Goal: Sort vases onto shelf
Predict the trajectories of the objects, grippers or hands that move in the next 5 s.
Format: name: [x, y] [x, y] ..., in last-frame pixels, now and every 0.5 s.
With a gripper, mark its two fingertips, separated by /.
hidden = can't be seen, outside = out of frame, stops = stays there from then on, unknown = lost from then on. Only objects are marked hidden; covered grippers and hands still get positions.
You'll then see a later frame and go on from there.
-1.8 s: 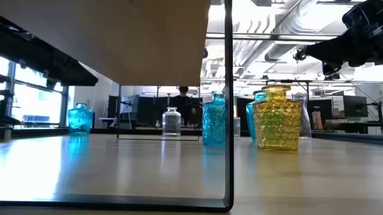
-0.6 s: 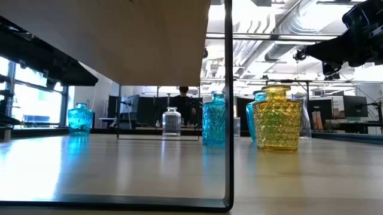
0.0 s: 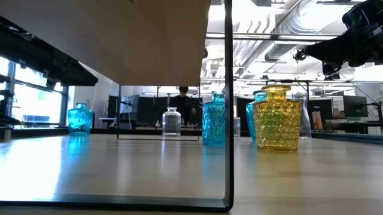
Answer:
robot's left gripper: [96, 73]/[98, 70] [96, 73]/[98, 70] [96, 73]/[98, 70] [96, 73]/[98, 70] [96, 72]/[99, 69] [106, 32]/[107, 27] outside outside outside [107, 7]/[110, 6] [104, 47]/[109, 45]
robot's right gripper: [305, 51]/[305, 51] [305, 51]/[305, 51] [305, 51]/[305, 51] [305, 51]/[305, 51] [305, 51]/[305, 51] [305, 51]/[305, 51] [305, 51]/[305, 51] [305, 51]/[305, 51] [305, 50]/[305, 50] [302, 53]/[302, 53] [297, 43]/[297, 43]

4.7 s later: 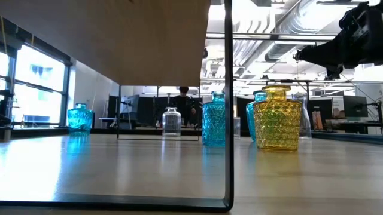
robot's left gripper: [108, 18]/[112, 18] [99, 59]/[104, 57] [87, 70]/[93, 68] [91, 69]/[96, 67] [83, 75]/[93, 74] [78, 82]/[92, 83] [74, 87]/[87, 89] [74, 90]/[87, 94] [76, 92]/[89, 96] [80, 95]/[93, 96] [80, 97]/[94, 98]
robot's right gripper: [298, 56]/[298, 56] [302, 26]/[302, 26] [306, 14]/[306, 14] stops

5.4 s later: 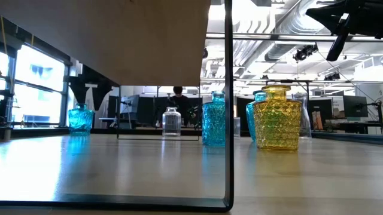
blue swirl-patterned glass vase: [81, 119] [83, 119] [84, 119] [84, 119] [79, 110] [81, 89] [89, 67] hidden hidden hidden hidden
robot's left gripper: [81, 101]/[95, 102] [85, 101]/[90, 102] [85, 101]/[86, 101] [84, 100]/[85, 100] [85, 88]/[87, 88] [73, 70]/[74, 70] [104, 23]/[105, 23] outside outside [166, 4]/[167, 3] [166, 8]/[167, 7]

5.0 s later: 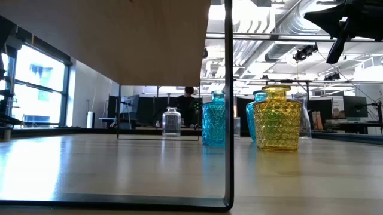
robot's left gripper: [166, 8]/[167, 7] outside outside outside [117, 12]/[118, 11] [124, 26]/[124, 25] [127, 26]/[128, 25] [132, 25]/[133, 23] [131, 26]/[134, 22] [134, 20]/[138, 13] [137, 27]/[140, 20]

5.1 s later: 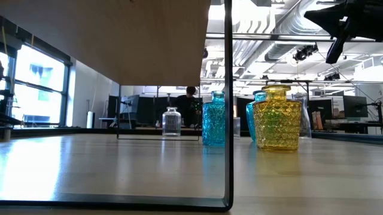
robot's left gripper: [138, 24]/[141, 18] [139, 21]/[142, 14] [140, 22]/[142, 17] [133, 27]/[133, 27] [137, 34]/[137, 34] [148, 35]/[148, 35] [156, 35]/[156, 35] [159, 35]/[159, 35] [165, 33]/[165, 33] [167, 33]/[167, 33] [171, 32]/[171, 32]

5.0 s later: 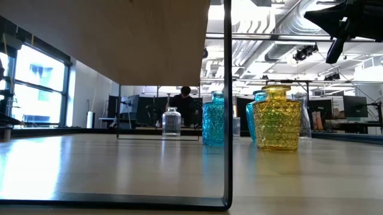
robot's left gripper: [171, 32]/[171, 32] [175, 31]/[175, 31] [178, 30]/[178, 30] [162, 30]/[162, 30] outside outside outside outside outside outside outside
robot's right gripper: [305, 15]/[305, 15] [305, 15]/[305, 15] [305, 15]/[305, 15] [305, 15]/[305, 15] [306, 13]/[306, 13] outside outside outside [244, 1]/[244, 1] outside/[237, 11] [249, 6]/[262, 26]

